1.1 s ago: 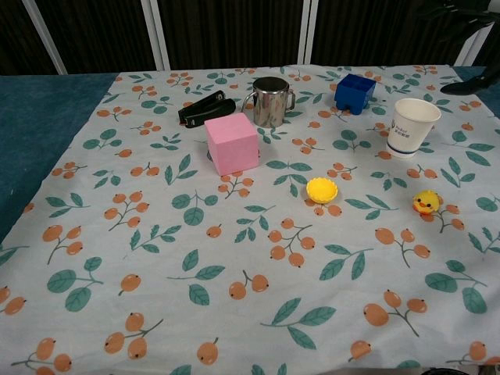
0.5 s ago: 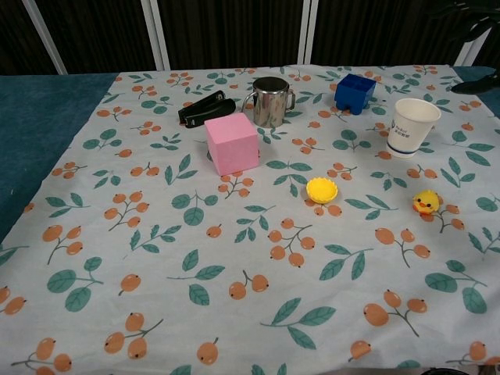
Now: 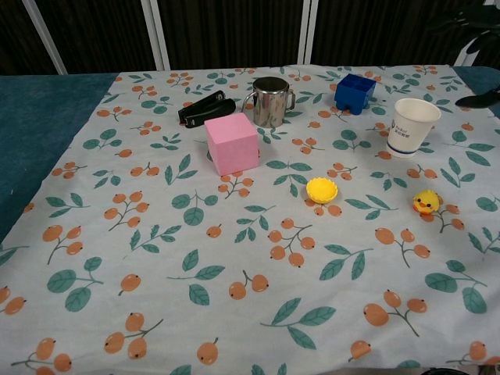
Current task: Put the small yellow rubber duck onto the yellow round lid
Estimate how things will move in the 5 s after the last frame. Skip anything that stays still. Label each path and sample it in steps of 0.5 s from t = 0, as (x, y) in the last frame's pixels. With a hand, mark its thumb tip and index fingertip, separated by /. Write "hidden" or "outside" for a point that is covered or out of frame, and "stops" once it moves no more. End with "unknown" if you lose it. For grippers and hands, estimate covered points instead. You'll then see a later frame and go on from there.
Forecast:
small yellow rubber duck: (427, 202) (427, 202) (427, 202) (427, 204) (430, 207) (423, 197) (381, 172) (334, 163) (319, 173) (319, 176) (323, 179)
five-fingered robot hand: (457, 103)/(427, 28) (467, 164)/(425, 95) (464, 212)/(420, 159) (447, 218)/(417, 188) (439, 219)/(419, 200) (428, 210)/(410, 191) (386, 184)/(369, 165) (338, 175)/(322, 157) (322, 185)/(307, 167) (322, 191)/(303, 169) (331, 195)/(302, 160)

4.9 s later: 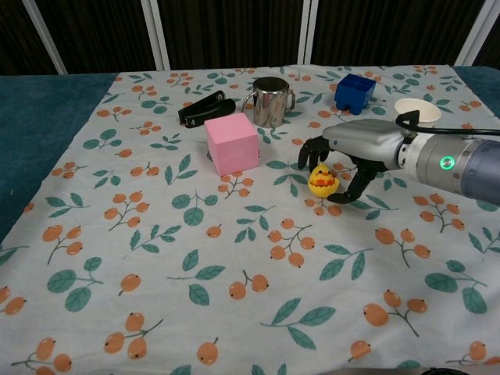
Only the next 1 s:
small yellow rubber duck: (322, 177) (328, 186) (327, 186)
five-fingered robot hand: (328, 198)/(301, 167) (341, 180)/(305, 134) (480, 103)/(441, 28)

